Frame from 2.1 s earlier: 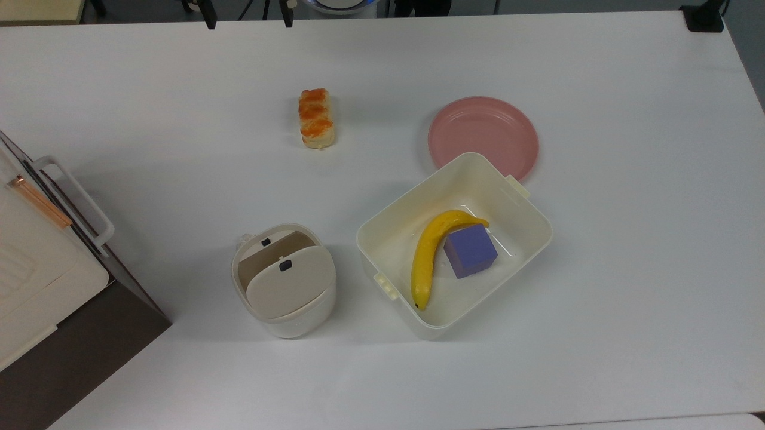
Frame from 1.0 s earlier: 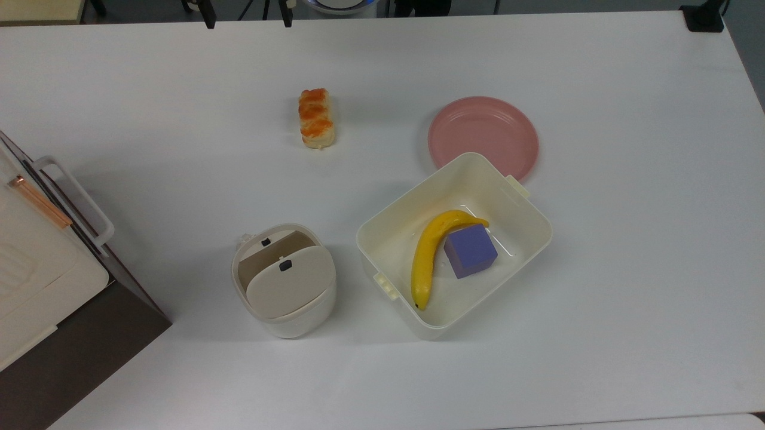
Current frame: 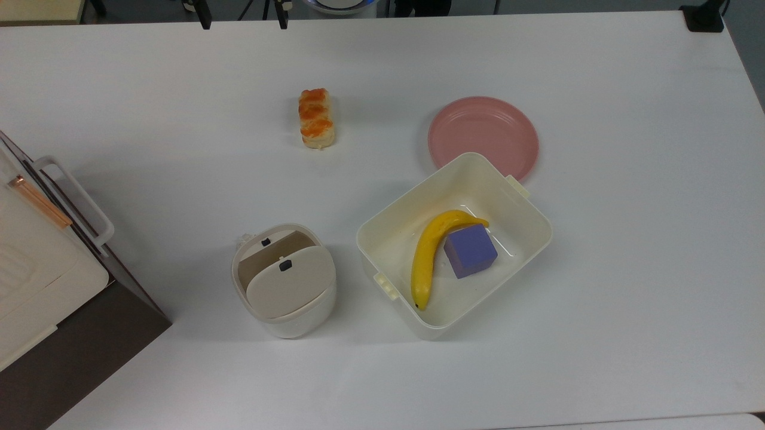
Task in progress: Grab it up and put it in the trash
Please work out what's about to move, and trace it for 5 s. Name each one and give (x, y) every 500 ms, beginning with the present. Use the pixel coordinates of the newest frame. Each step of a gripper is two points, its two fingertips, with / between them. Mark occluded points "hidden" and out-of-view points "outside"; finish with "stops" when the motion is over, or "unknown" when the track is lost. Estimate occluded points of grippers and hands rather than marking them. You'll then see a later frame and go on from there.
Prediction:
gripper: (211, 24)/(281, 24) (212, 29)/(282, 29) (212, 34)/(282, 34) (208, 36)/(278, 37) (191, 89)/(257, 99) (189, 154)/(243, 174) (187, 190)/(239, 208) (216, 213)/(268, 222) (222, 217)/(269, 219) (220, 231)/(267, 231) (222, 228)/(267, 226)

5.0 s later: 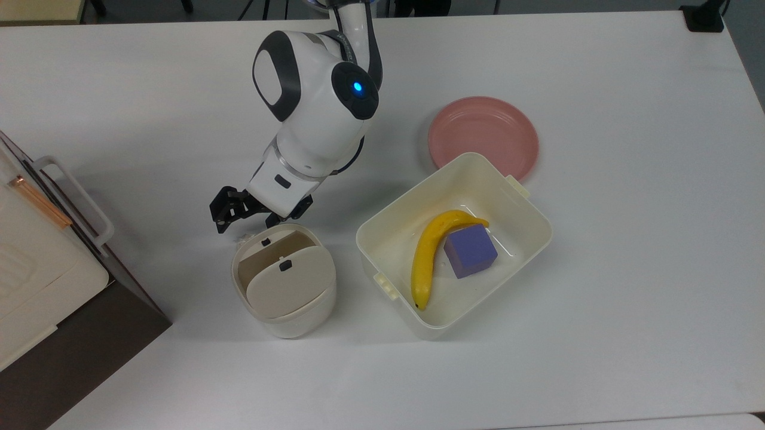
crumpled white paper ball: (246, 244) (246, 244) (246, 244) (246, 244) (246, 244) (246, 248) (235, 229) (219, 179) (230, 149) (243, 171) (262, 216)
gripper: (222, 228)/(267, 227) (219, 229)/(262, 227) (220, 237)/(262, 234) (222, 240)/(261, 238) (237, 246)/(250, 245) (241, 247)/(244, 246) (227, 232)/(231, 231) (208, 171)/(211, 169) (226, 133)/(230, 131) (243, 160)/(248, 159) (267, 207)/(272, 208)

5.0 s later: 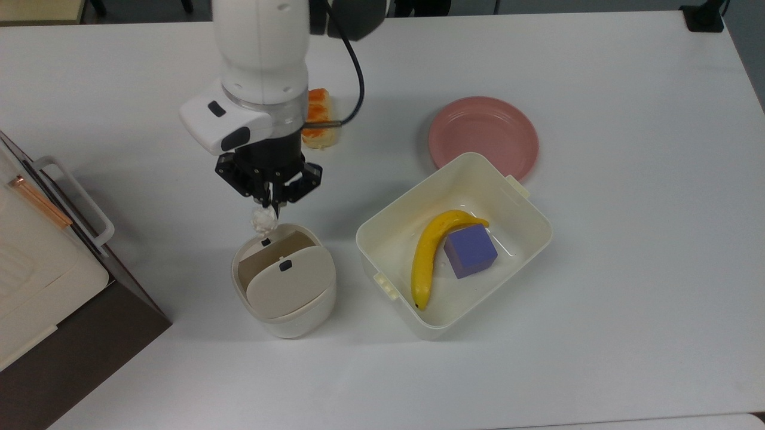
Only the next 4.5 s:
crumpled white paper ball: (264, 221) (262, 232) (262, 239) hidden hidden hidden hidden hidden hidden hidden
gripper: (268, 211)/(273, 212) (266, 224)/(271, 225) (266, 231)/(274, 233) (246, 223)/(291, 236) (236, 214)/(287, 218) (206, 165)/(270, 163) (194, 111)/(260, 110) (177, 85)/(246, 85) (175, 39)/(246, 42) (211, 34)/(280, 35)

